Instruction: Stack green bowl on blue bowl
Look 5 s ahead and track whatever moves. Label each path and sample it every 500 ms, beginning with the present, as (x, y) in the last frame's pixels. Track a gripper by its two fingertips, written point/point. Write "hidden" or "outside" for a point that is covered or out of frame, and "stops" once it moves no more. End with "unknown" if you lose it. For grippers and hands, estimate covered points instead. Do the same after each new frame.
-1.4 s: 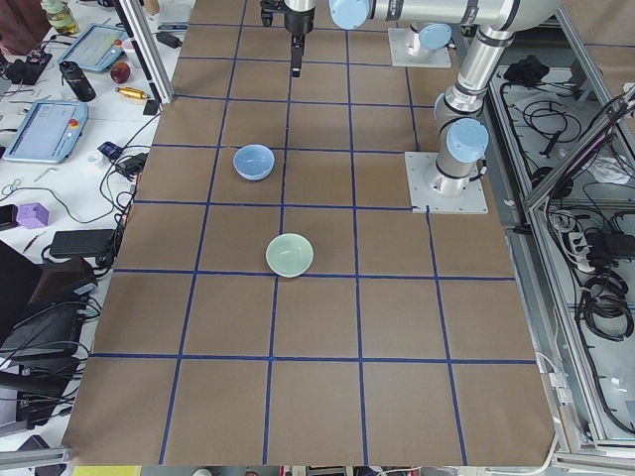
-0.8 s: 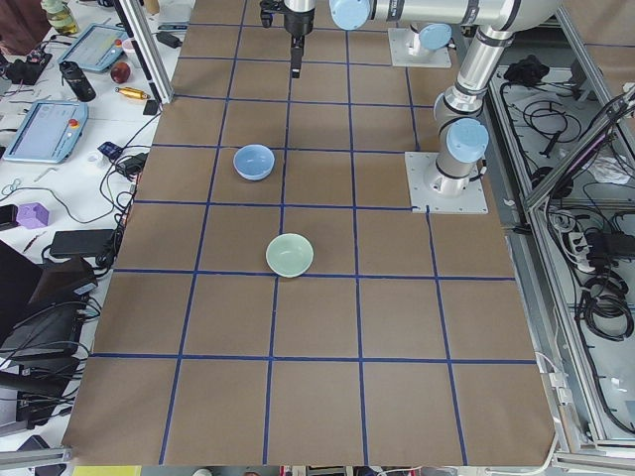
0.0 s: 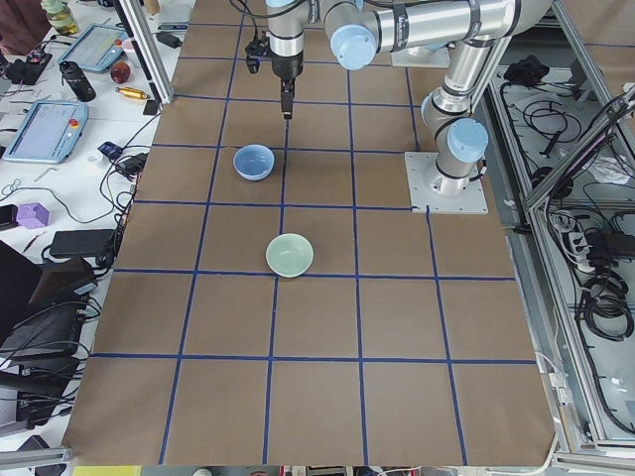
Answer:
green bowl: (290, 255) (290, 255) (290, 255) (290, 255) (290, 255) (289, 252) (288, 244) (280, 211) (265, 164) (258, 157) (252, 151)
robot gripper: (287, 119)/(288, 110) (280, 177)/(283, 166) (274, 235)/(279, 221) (275, 261)/(280, 246) (277, 279)/(282, 264) (278, 287)/(283, 273) (277, 275)/(280, 266) (268, 237)/(270, 231) (254, 185)/(256, 181) (248, 177)/(250, 173) (242, 170)/(245, 166)

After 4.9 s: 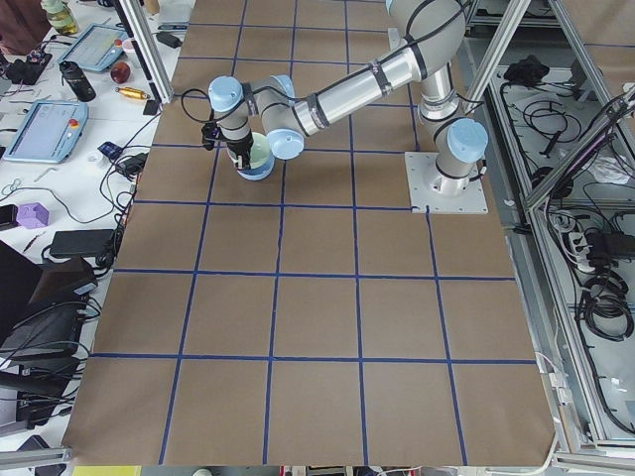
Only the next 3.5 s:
robot gripper: (242, 170)/(245, 166) (243, 173)/(246, 169) (244, 175)/(247, 170) (249, 158)/(251, 151) (254, 136)/(255, 128) (264, 113)/(264, 104) (282, 90)/(282, 82) (293, 77)/(293, 69)

